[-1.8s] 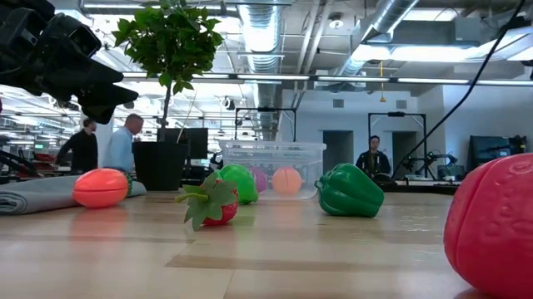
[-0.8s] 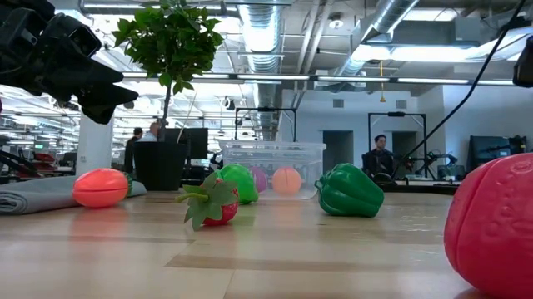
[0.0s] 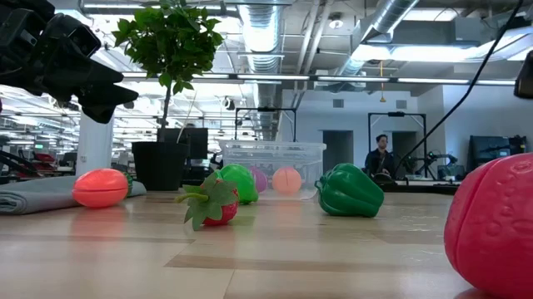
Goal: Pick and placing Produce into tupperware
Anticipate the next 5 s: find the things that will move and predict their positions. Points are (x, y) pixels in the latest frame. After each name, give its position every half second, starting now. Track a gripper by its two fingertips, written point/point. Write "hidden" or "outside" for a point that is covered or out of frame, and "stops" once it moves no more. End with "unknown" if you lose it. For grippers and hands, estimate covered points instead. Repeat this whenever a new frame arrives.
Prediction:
pink toy peach: hidden hidden hidden hidden hidden hidden hidden hidden (361, 96) (317, 80) (296, 88)
robot's left gripper: (136, 96)/(121, 82) (136, 96)/(122, 83) (136, 96)/(122, 83) (136, 96)/(122, 83) (136, 96)/(122, 83) (136, 96)/(122, 83) (136, 96)/(122, 83) (136, 96)/(122, 83) (136, 96)/(121, 82) (135, 97)/(120, 83) (130, 135)/(116, 125)
robot's right gripper: outside/(530, 210) outside/(529, 221) outside/(531, 223) outside/(531, 223) outside/(531, 222) (525, 208)/(522, 208) (475, 181)/(474, 181) (400, 146)/(403, 146) (335, 107)/(342, 108) (298, 90)/(306, 89) (276, 94)/(285, 94)

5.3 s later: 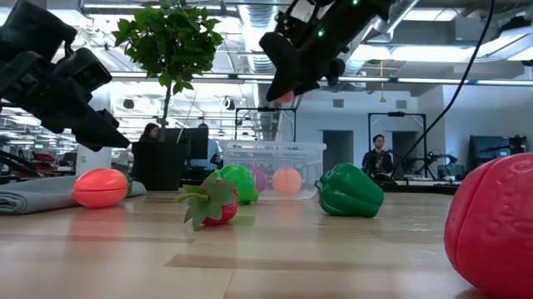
pink toy peach: (283, 92) (282, 114) (279, 115) (280, 138) (263, 179) (263, 179) hidden hidden hidden hidden hidden
robot's left gripper: (128, 144)/(114, 135) (135, 127)/(119, 117) (126, 117)/(105, 102) (128, 113)/(107, 97) (128, 117)/(108, 102) (136, 119)/(120, 107) (120, 125)/(96, 113) (109, 78)/(71, 75) (117, 108)/(74, 121) (106, 164)/(59, 176) (125, 156)/(81, 169)
robot's right gripper: (267, 99)/(276, 100) (267, 119)/(276, 122) (262, 119)/(272, 125) (260, 143)/(270, 147) (248, 144)/(260, 149) (249, 105)/(261, 114) (333, 62)/(342, 68) (430, 0)/(426, 27) outside/(511, 15) outside outside

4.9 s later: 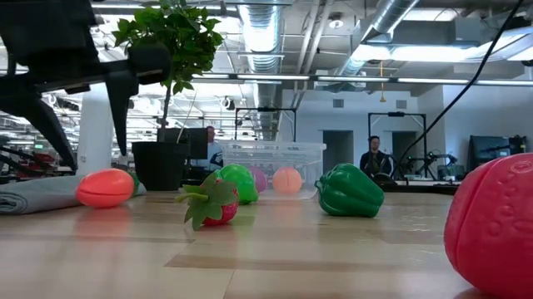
orange toy carrot: (107, 188) (99, 188) (105, 188) (111, 188) (141, 162) (171, 135) (208, 109) (262, 88) (269, 99) (276, 110) (280, 122)
robot's left gripper: (124, 156)/(81, 169) (132, 159)/(82, 172) (134, 167)/(81, 179) (143, 191)/(96, 201) (136, 192)/(104, 198) (152, 170)/(121, 177) (217, 107)/(196, 117) (273, 80)/(262, 85) (285, 68)/(280, 66) (281, 102)/(277, 97) (278, 135)/(274, 130)
robot's right gripper: outside outside outside outside outside outside outside outside outside/(519, 10) outside/(521, 8) outside/(523, 10)

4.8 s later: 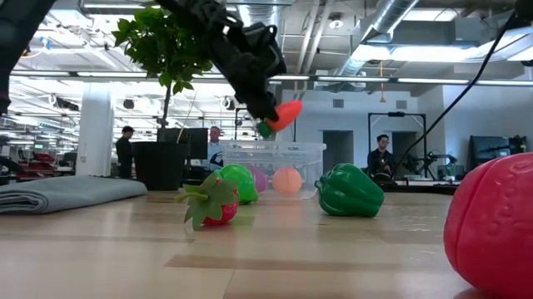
orange toy carrot: (280, 117) (279, 130) (278, 134) (279, 173) (280, 183) stops
robot's left gripper: (279, 123)/(276, 118) (278, 139)/(274, 135) (276, 141)/(272, 137) (275, 143)/(270, 139) (272, 136)/(267, 133) (242, 112)/(234, 104) (199, 83)/(186, 67) (165, 26)/(142, 12) (134, 70)/(105, 65) (133, 87)/(99, 83) (153, 94)/(112, 94)
robot's right gripper: outside/(523, 10) outside/(524, 10) outside/(524, 10) outside/(524, 10) outside/(524, 11) outside/(526, 11) outside/(531, 4) outside/(526, 4) outside/(467, 30) (447, 6)/(438, 50) (450, 12)/(440, 54)

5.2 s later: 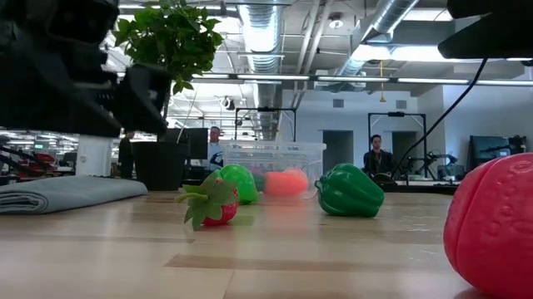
robot's left gripper: (167, 130)/(127, 136) (199, 159)/(162, 178) (214, 147)/(173, 167) (213, 147)/(169, 167) (220, 146)/(176, 166) (229, 173)/(181, 193) (239, 172)/(189, 190) (231, 189)/(180, 206) (240, 185)/(188, 202) stops
robot's right gripper: (452, 11)/(441, 53) (453, 12)/(442, 54) (455, 12)/(443, 55) (457, 15)/(445, 58) (457, 15)/(444, 58) (457, 15)/(444, 58) (464, 19)/(449, 60) stops

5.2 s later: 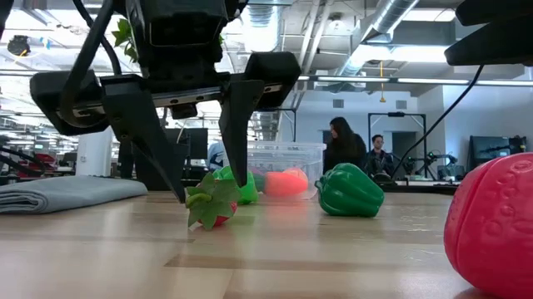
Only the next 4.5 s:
leafy toy strawberry: (213, 203) (215, 203) (220, 201) (221, 202) (220, 202) (219, 202) (219, 202) (213, 158) (216, 112) (237, 58)
robot's left gripper: (240, 184)/(186, 199) (244, 183)/(190, 199) (254, 201)/(201, 216) (244, 214)/(195, 227) (237, 217)/(194, 228) (229, 219)/(189, 228) (227, 220)/(187, 229) (227, 178)/(188, 186) (235, 116)/(203, 123) (255, 74)/(231, 78)

